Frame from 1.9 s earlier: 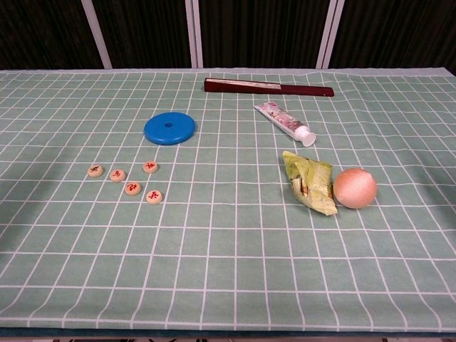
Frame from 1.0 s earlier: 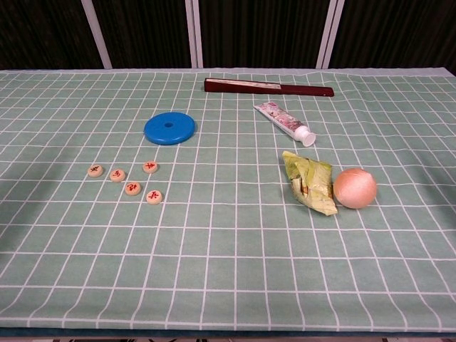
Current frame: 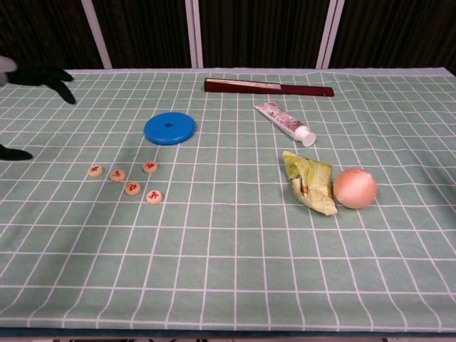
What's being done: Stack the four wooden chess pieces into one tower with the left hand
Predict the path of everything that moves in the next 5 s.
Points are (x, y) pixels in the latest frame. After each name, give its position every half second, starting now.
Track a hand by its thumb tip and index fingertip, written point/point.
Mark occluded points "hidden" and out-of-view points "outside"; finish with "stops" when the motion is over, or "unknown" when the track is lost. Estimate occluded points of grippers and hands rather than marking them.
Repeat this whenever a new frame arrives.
wooden chess piece with red character: (154, 197) (154, 197) (154, 197) (154, 197) (154, 197) (154, 198) (149, 186) (137, 179) (134, 181) stops
left robot hand: (31, 157)/(74, 103) (127, 187)/(153, 155) (145, 200)/(165, 175) (146, 204)/(161, 183) (147, 207)/(159, 190) (150, 207)/(160, 192) (145, 195)/(155, 181) (133, 188)/(143, 173) (130, 189)/(139, 175) (128, 190)/(138, 177) (127, 192)/(138, 178)

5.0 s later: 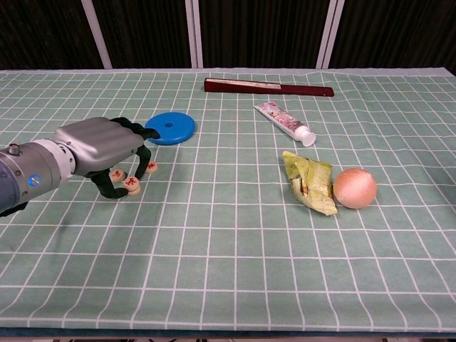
left robot hand: (127, 192)/(138, 178) (129, 192)/(140, 179) (128, 193)/(139, 180) (126, 190)/(138, 176) (127, 178)/(141, 161) (139, 160)/(155, 139) (150, 165)/(164, 146) (147, 173)/(159, 157) (149, 173)/(157, 161) (146, 171)/(154, 160) (142, 171)/(150, 160)

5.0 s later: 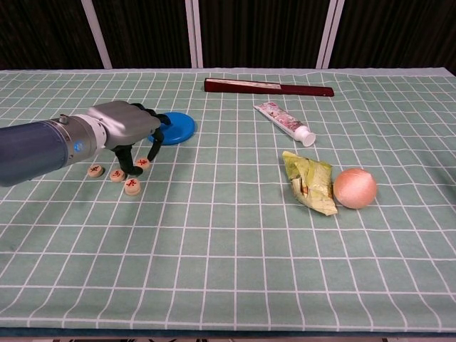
wooden chess piece with red character: (142, 164) (144, 157) (130, 152) (130, 164) (130, 174) (131, 177) stops
left robot hand: (142, 171)/(150, 160) (143, 164)/(151, 152) (128, 159)/(137, 147) (128, 172)/(138, 159) (128, 181)/(140, 169) (128, 184)/(140, 172) (128, 186)/(139, 174) (127, 187)/(139, 175) (125, 184)/(139, 172) (114, 175)/(135, 155) (108, 170)/(129, 149)

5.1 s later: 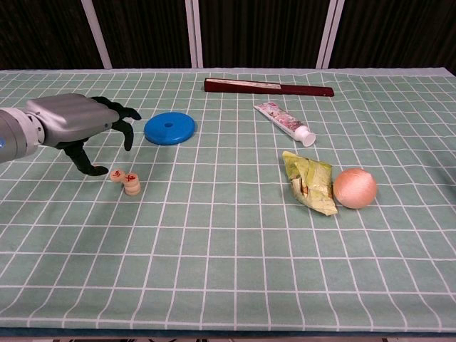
wooden chess piece with red character: (118, 175) (118, 175) (115, 176) (112, 176) (110, 175) (114, 169) (125, 162) (126, 173) stops
left robot hand: (108, 170)/(128, 150) (114, 182)/(128, 167) (113, 182)/(123, 171) (110, 183)/(120, 172) (107, 183)/(119, 171) (111, 177)/(123, 165) (121, 171)/(133, 157) (122, 182)/(134, 169) (122, 183)/(135, 170) (124, 182)/(139, 169) (115, 174)/(133, 158)

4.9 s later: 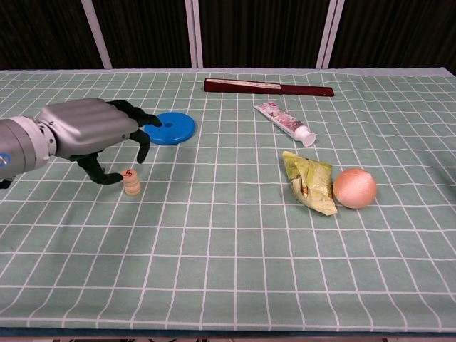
wooden chess piece with black character: hidden (95, 171) (95, 171) (94, 172) (94, 172) (95, 172) (95, 173) (97, 170) (109, 155) (118, 158) (124, 166)
left robot hand: (122, 177)/(140, 162) (87, 162)/(105, 143) (83, 172)/(99, 154) (88, 178)/(99, 165) (88, 178)/(98, 165) (90, 178)/(100, 166) (91, 180)/(100, 167) (92, 176)/(101, 164) (104, 161)/(114, 148) (113, 164)/(123, 151) (118, 172)/(129, 159)

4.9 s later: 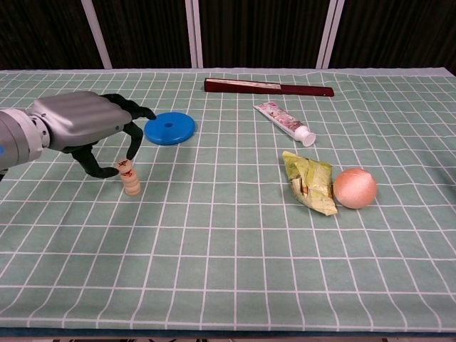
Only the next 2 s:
left robot hand: (118, 171)/(129, 158) (120, 175)/(131, 162) (120, 174)/(134, 162) (115, 166)/(135, 148) outside

